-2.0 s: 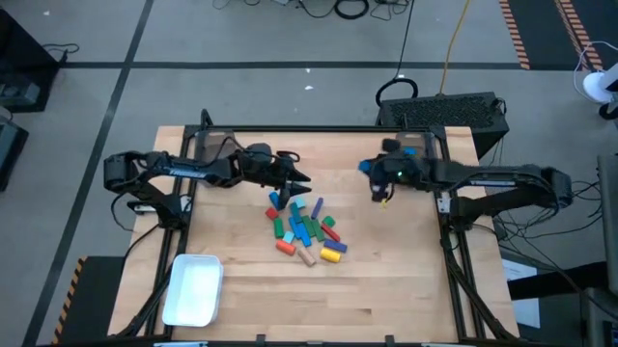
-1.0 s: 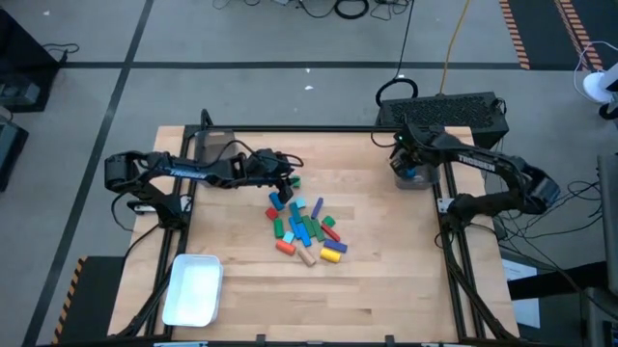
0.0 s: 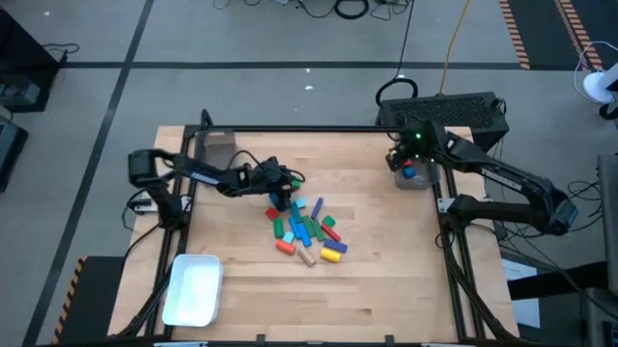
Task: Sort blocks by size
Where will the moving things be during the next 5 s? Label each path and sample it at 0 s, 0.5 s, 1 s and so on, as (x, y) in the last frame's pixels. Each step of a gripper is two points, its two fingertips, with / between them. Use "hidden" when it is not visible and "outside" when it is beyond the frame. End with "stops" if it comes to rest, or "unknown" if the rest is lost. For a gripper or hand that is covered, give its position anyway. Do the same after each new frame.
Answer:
green cube: (295, 183) (297, 184) (299, 185) (313, 189) (324, 193) (329, 198) (331, 199) (334, 196) (354, 177) hidden hidden
robot's left gripper: (294, 178)/(298, 190) (296, 176)/(302, 191) (298, 182)/(301, 189) (315, 186)/(317, 192) (328, 193)/(328, 199) (333, 200)/(332, 206) (334, 200)/(333, 206) (333, 194)/(332, 201) (325, 192)/(324, 198) (320, 196)/(320, 202) (318, 200)/(318, 206)
robot's right gripper: (389, 150)/(398, 143) (384, 155)/(393, 147) (376, 159)/(384, 151) (354, 190)/(355, 176) (337, 204)/(333, 191) (328, 204)/(324, 192) (327, 205)/(324, 198) (329, 197)/(328, 192) (351, 180)/(350, 175) (382, 150)/(385, 145) (409, 154)/(413, 150)

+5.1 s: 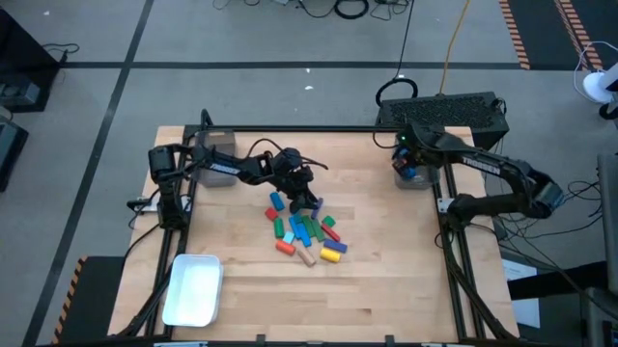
green cube: (328, 222) (328, 222) (328, 222) (328, 222) (328, 222) (328, 222) (328, 222) (327, 221) (327, 220) (333, 209) (351, 188)
orange cylinder: (285, 248) (285, 248) (285, 248) (285, 248) (285, 248) (285, 248) (283, 253) (280, 258) (277, 265) (274, 272) (271, 278)
robot's left gripper: (317, 202)/(317, 209) (315, 205)/(316, 211) (310, 201)/(311, 209) (318, 214)/(316, 224) (324, 210)/(323, 220) (321, 209)/(321, 219) (322, 220)/(322, 230) (323, 221)/(322, 231) (322, 218)/(322, 228) (318, 209)/(319, 220) (310, 206)/(311, 216)
robot's right gripper: (411, 156)/(414, 153) (407, 159)/(413, 153) (405, 149)/(413, 144) (379, 164)/(383, 157) (362, 195)/(364, 186) (340, 219)/(340, 209) (335, 232)/(334, 218) (324, 229)/(326, 216) (327, 222)/(328, 215) (332, 213)/(333, 206) (353, 189)/(356, 183)

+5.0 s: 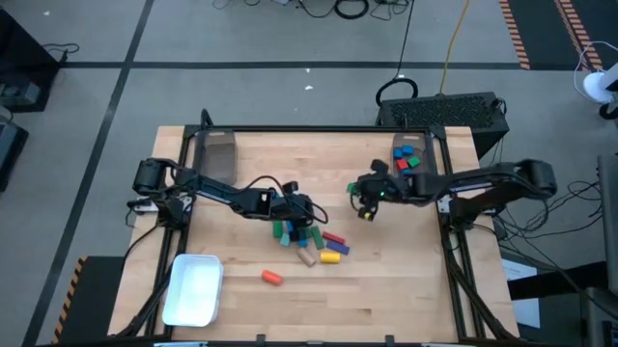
robot's left gripper: (310, 206)/(312, 217) (308, 205)/(310, 215) (307, 205)/(310, 215) (305, 205)/(307, 215) (290, 202)/(292, 212) (271, 207)/(271, 217) (271, 205)/(270, 215) (269, 204)/(271, 214) (272, 204)/(274, 214) (270, 206)/(272, 214) (271, 202)/(273, 207)
robot's right gripper: (351, 192)/(354, 185) (385, 165)/(390, 160) (401, 155)/(407, 151) (405, 161)/(410, 156) (401, 158)/(408, 152) (388, 158)/(396, 151) (386, 160)/(393, 153) stops

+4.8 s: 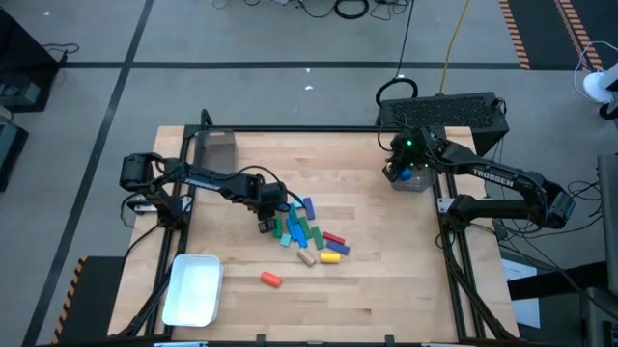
red cube: hidden hidden (309, 173) (313, 169) (317, 164) (317, 164) (321, 170) (324, 173) (323, 173) (314, 209) (314, 247)
robot's left gripper: (269, 207)/(271, 212) (287, 190)/(289, 195) (316, 172)/(318, 176) (323, 163)/(324, 167) (323, 163)/(325, 166) (323, 163)/(325, 167) (328, 170)/(329, 174) (330, 172)/(331, 176) (329, 172)/(330, 179) (319, 165)/(320, 182) (303, 181)/(305, 198)
robot's right gripper: (385, 160)/(392, 153) (373, 169)/(378, 160) (348, 188)/(349, 175) (336, 182)/(338, 169) (323, 175)/(327, 163) (320, 178)/(325, 160) (320, 179)/(324, 163) (320, 178)/(323, 167) (320, 178)/(322, 169) (326, 174)/(327, 168) (345, 185)/(345, 179)

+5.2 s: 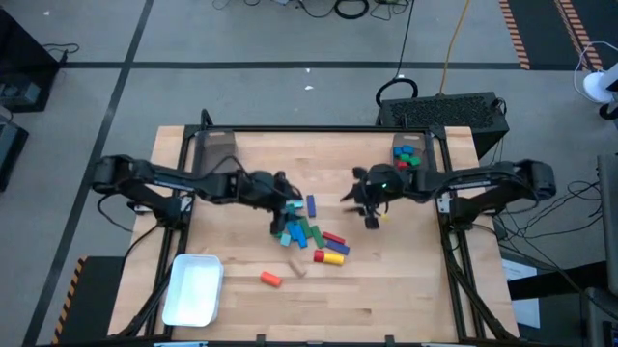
orange cylinder: (270, 279) (270, 279) (269, 282) (267, 285) (266, 288) (264, 291) (261, 297) (258, 302) (258, 303) (260, 301) (262, 298)
plain wooden cylinder: (296, 267) (288, 275) (284, 278) stops
yellow cylinder: (334, 258) (334, 258) (334, 258) hidden (347, 242) (347, 242) (348, 242) (348, 242) hidden hidden (353, 243)
long purple block: (338, 247) (338, 247) hidden hidden hidden hidden hidden hidden (345, 234) stops
robot's left gripper: (303, 201)/(303, 218) (286, 207)/(290, 223) (270, 225)/(274, 241) (263, 251)/(263, 269) (258, 260)/(258, 278) (257, 262)/(258, 280) (259, 260)/(259, 277) (264, 250)/(266, 267) (266, 242)/(269, 259) (267, 240)/(270, 256) (270, 231)/(273, 248)
robot's right gripper: (341, 211)/(340, 202) (327, 243)/(320, 232) (322, 261)/(311, 253) (323, 266)/(312, 260) (328, 257)/(317, 251) (326, 260)/(318, 256) (327, 258)/(319, 253) (329, 257)/(323, 253) (338, 240)/(333, 235) (364, 211)/(360, 204) (388, 183)/(387, 176)

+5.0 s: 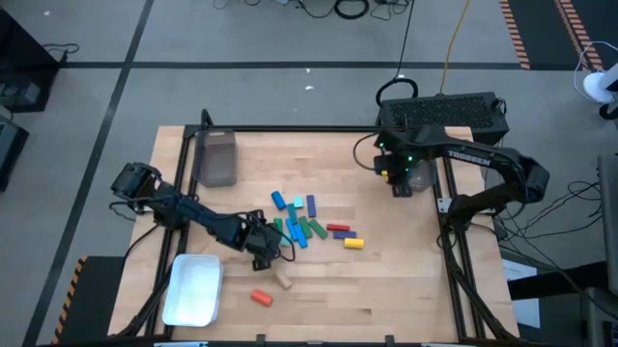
robot's left gripper: (270, 231)/(273, 248) (271, 229)/(273, 246) (271, 229)/(273, 245) (270, 228)/(273, 245) (270, 228)/(273, 245) (272, 215)/(276, 232) (291, 205)/(295, 223) (294, 202)/(299, 220) (297, 194)/(304, 211) stops
robot's right gripper: (388, 183)/(387, 176) (399, 164)/(401, 158) (399, 160)/(403, 155) (399, 162)/(403, 157) (398, 164)/(407, 154) (397, 151)/(406, 143) (368, 165)/(373, 154) (347, 199)/(348, 186) (342, 215)/(342, 202) (332, 215)/(333, 202) (337, 221)/(337, 208)

